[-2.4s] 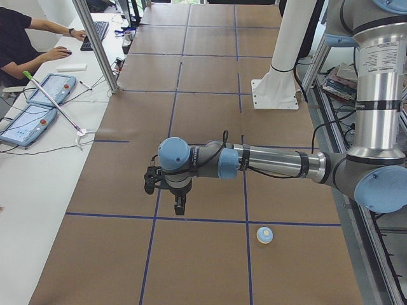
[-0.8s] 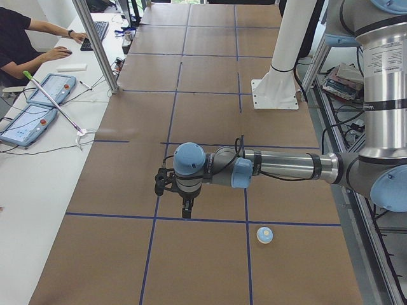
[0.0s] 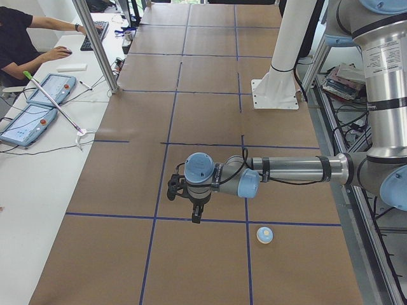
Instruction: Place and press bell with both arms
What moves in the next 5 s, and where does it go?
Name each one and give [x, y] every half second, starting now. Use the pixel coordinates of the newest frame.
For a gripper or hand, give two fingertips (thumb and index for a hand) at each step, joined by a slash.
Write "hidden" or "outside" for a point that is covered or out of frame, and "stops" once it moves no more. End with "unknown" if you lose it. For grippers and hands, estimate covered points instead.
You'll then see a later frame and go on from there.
small blue and white bell: [265, 235] [265, 235] [265, 235] [265, 235] [265, 235] [265, 235] [261, 229] [255, 217] [239, 185] [215, 136] [198, 104]
human hand on the left: [65, 48]/[72, 51] [65, 48]/[72, 51] [65, 48]/[72, 51] [65, 48]/[72, 51] [65, 48]/[72, 51] [65, 48]/[72, 51] [60, 48]/[67, 51] [50, 46]/[56, 50] [46, 44]/[52, 48] [48, 43]/[55, 45] [55, 45]/[63, 47]
human hand on the right: [87, 34]/[99, 30] [60, 42]/[66, 40] [53, 48]/[58, 46] [49, 53]/[54, 51] stops
robot's left gripper: [197, 218]/[202, 196] [221, 227]/[225, 206] [247, 233]/[251, 213] [258, 240]/[262, 220] [262, 245]/[266, 225] [261, 244]/[266, 224] [261, 243]/[266, 225] [256, 234]/[260, 221] [236, 190]/[240, 178] [209, 138]/[212, 128] [195, 106]/[198, 98]

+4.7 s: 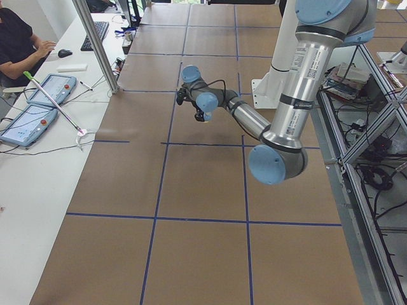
small blue and white bell: [205, 116] [193, 96] [190, 89] [190, 90] [189, 90] [188, 90] hidden hidden hidden hidden hidden
human hand on the left: [48, 42]/[56, 44] [60, 47]/[67, 49] [64, 48]/[71, 51] [64, 48]/[71, 51] [65, 48]/[72, 51] [65, 48]/[72, 51] outside outside outside outside outside
robot's left gripper: [203, 122]/[205, 112] [190, 99]/[192, 91] [189, 93]/[190, 86] [189, 93]/[190, 86] [185, 91]/[187, 82] [174, 85]/[176, 74] [168, 100]/[171, 87] [168, 119]/[172, 104] [173, 130]/[177, 114] stops
robot's right gripper: [210, 7]/[209, 3] [211, 8]/[209, 4] [211, 9]/[209, 5] [211, 9]/[209, 5] [211, 10]/[209, 6] [205, 17]/[203, 13] [192, 34]/[193, 31] [188, 63]/[192, 60] [185, 82]/[185, 82] [186, 86]/[186, 86] [187, 86]/[187, 86]

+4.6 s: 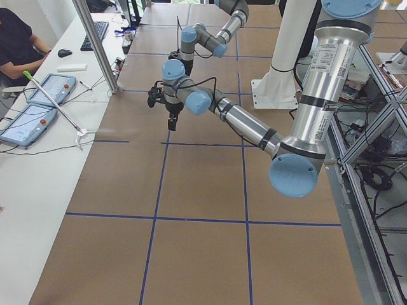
robot's left gripper: [173, 130]/[177, 114] [174, 129]/[178, 113] [174, 129]/[178, 113] [174, 129]/[178, 113] [176, 138]/[181, 122] [174, 161]/[182, 144] [167, 196]/[178, 177] [184, 214]/[191, 192] [191, 215]/[195, 192] [196, 220]/[200, 197] [193, 219]/[197, 196]
robot's right gripper: [186, 86]/[186, 86] [187, 87]/[187, 87] [188, 87]/[188, 87] [189, 76]/[189, 76] [196, 43]/[196, 43] [198, 16]/[199, 15] [205, 7]/[204, 3] [210, 5]/[209, 1] stops

